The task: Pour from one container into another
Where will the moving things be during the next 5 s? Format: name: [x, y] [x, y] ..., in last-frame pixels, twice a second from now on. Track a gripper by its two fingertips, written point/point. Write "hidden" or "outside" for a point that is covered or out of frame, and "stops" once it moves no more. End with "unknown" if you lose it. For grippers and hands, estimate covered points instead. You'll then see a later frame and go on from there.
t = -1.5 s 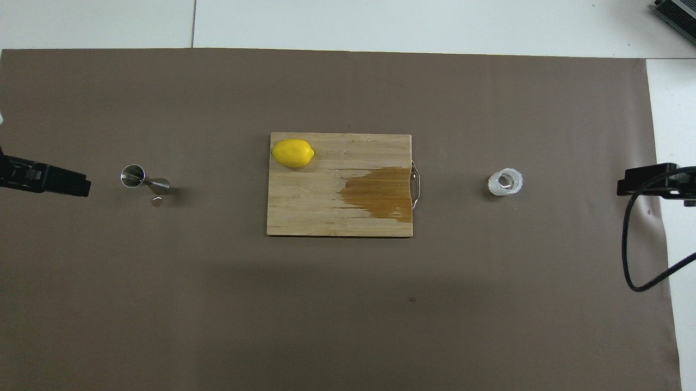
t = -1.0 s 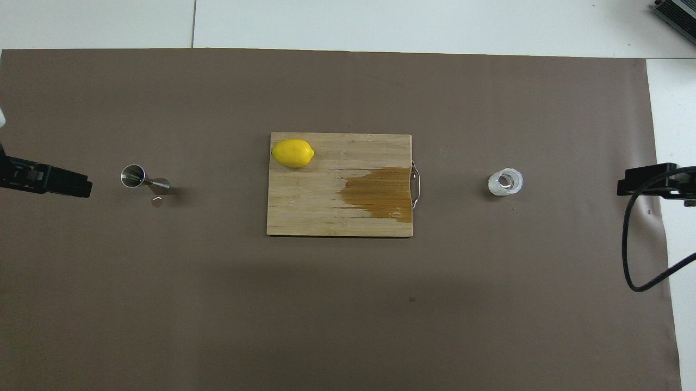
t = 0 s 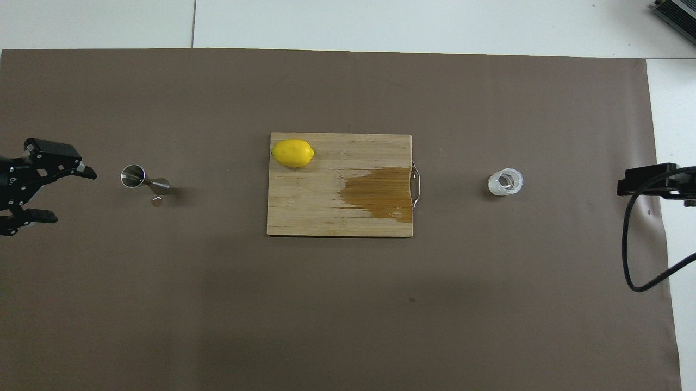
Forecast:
steel jigger: [144, 180] [144, 180] [144, 180] [144, 180] [144, 180] [144, 180] [144, 180] [144, 180] [145, 180] [145, 178] [187, 167]
robot's left gripper: [89, 173]/[54, 215] [75, 151]/[78, 202] [90, 153]/[108, 190] [99, 165]/[121, 196] [113, 162]/[136, 192] [122, 163]/[145, 192] [129, 166]/[146, 187] [130, 167]/[145, 186] [133, 169]/[145, 185] [139, 156]/[151, 172] [194, 131]/[206, 148]

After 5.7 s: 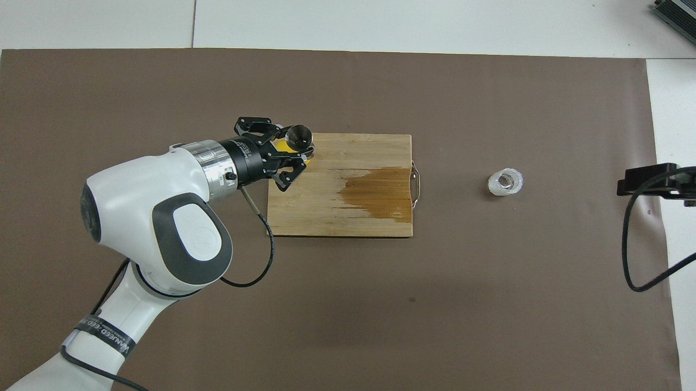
steel jigger: [301, 141] [333, 156] [349, 164] [365, 173] [380, 181] stops
robot's left gripper: [295, 129]/[310, 148] [327, 146]/[342, 163] [361, 159]/[376, 176] [375, 171]/[390, 188] [377, 174]/[391, 191] [367, 167]/[394, 199] [371, 160]/[397, 196] [326, 151]/[336, 197] [270, 129]/[262, 178] [197, 135]/[157, 167] [136, 166]/[79, 171]
robot's right gripper: [687, 198]/[623, 188] [687, 198]/[623, 188] [687, 198]/[623, 188] [687, 198]/[623, 188] [687, 198]/[623, 188] [687, 198]/[623, 188] [687, 198]/[623, 188] [687, 198]/[623, 188] [695, 206]/[631, 207] [658, 177]/[615, 212] [603, 159]/[589, 201]

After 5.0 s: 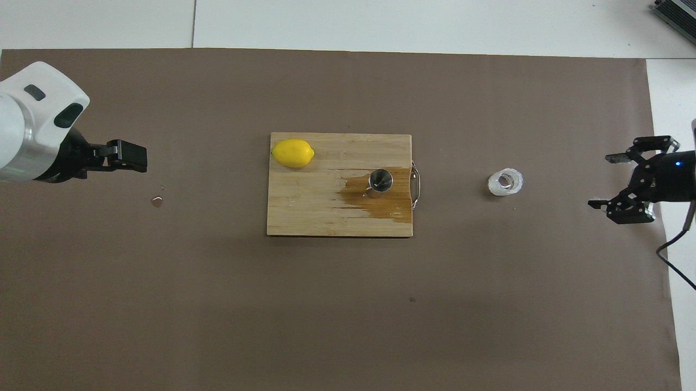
small clear glass: [505, 182] [505, 182] [505, 182] [505, 182] [504, 182] [490, 175] [463, 171] [432, 177] [417, 180] [406, 183] [401, 186]
robot's left gripper: [139, 165]/[83, 172] [112, 174]/[50, 175] [97, 175]/[35, 173] [82, 176]/[20, 173] [73, 179]/[11, 176] [64, 183]/[1, 181] stops
robot's right gripper: [608, 160]/[592, 202] [540, 158]/[536, 196] [512, 172]/[512, 207] [509, 166]/[508, 202] [504, 167]/[502, 200] [488, 172]/[487, 191] [454, 161]/[452, 182] [434, 171]/[431, 192] [424, 173]/[420, 194] [418, 174]/[415, 196] [416, 173]/[415, 195]

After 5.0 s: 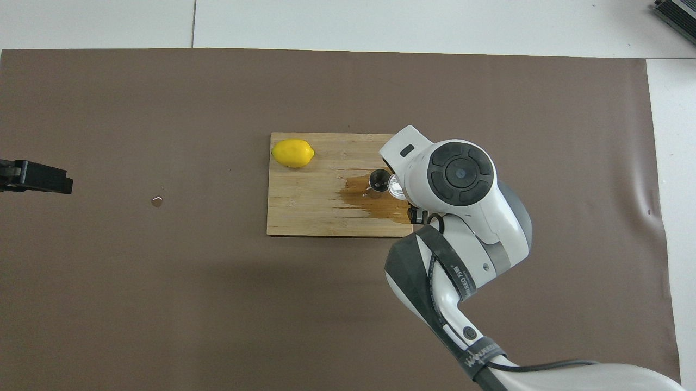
small clear glass: [400, 186] hidden hidden hidden hidden hidden hidden hidden hidden hidden [411, 174]
robot's right gripper: [417, 172]/[415, 195] [417, 168]/[416, 192] [419, 163]/[417, 187] [416, 159]/[414, 182] [407, 160]/[406, 183] [408, 159]/[408, 182] [408, 163]/[408, 186] [408, 164]/[408, 187] [406, 165]/[405, 189] [411, 166]/[409, 189] [427, 152]/[424, 176]

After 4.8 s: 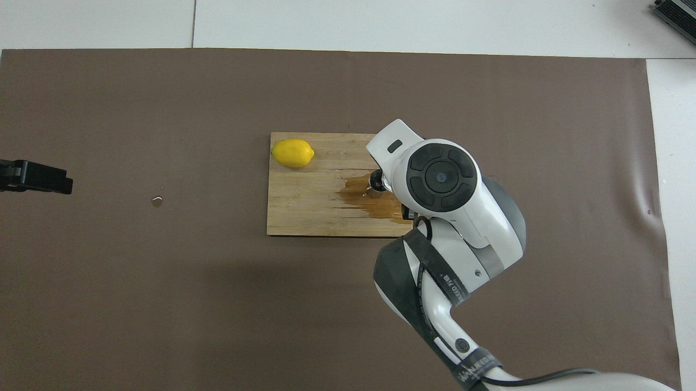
small clear glass: [396, 179] [437, 165] [478, 169] [504, 175] [499, 182] stops
robot's right gripper: [418, 160]/[415, 183] [439, 152]/[437, 175] [492, 164]/[491, 186] [504, 169]/[503, 190] [495, 170]/[495, 196] [506, 156]/[501, 196] [528, 169]/[515, 206] [556, 197]/[525, 225] [624, 222]/[574, 226] outside/[637, 210] [694, 181]/[631, 182]

